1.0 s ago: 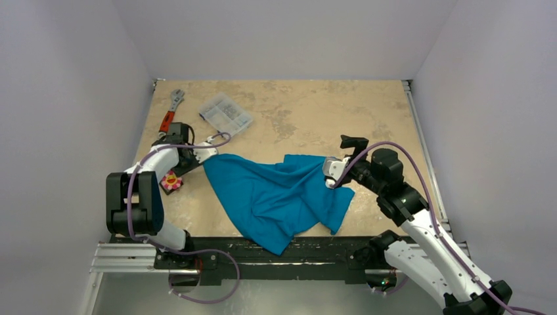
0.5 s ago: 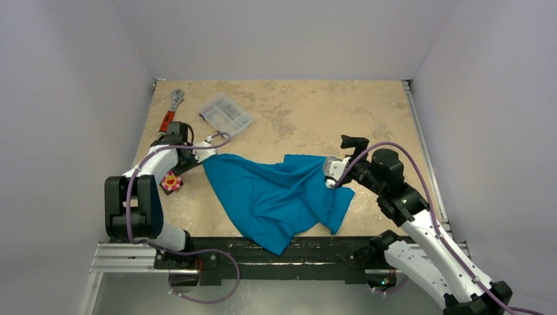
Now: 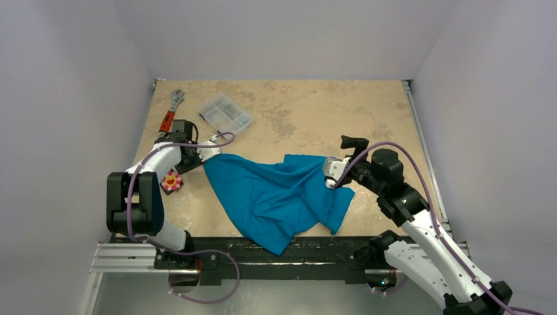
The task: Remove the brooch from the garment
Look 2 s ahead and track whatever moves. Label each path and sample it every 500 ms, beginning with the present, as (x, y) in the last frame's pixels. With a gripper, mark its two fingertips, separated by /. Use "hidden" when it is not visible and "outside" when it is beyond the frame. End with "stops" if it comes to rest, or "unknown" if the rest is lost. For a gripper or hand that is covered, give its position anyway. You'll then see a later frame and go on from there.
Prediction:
robot's left gripper: (180, 164)/(183, 171) (179, 166)/(182, 173) (177, 167)/(179, 174) (185, 153)/(189, 167) (210, 97)/(229, 118)

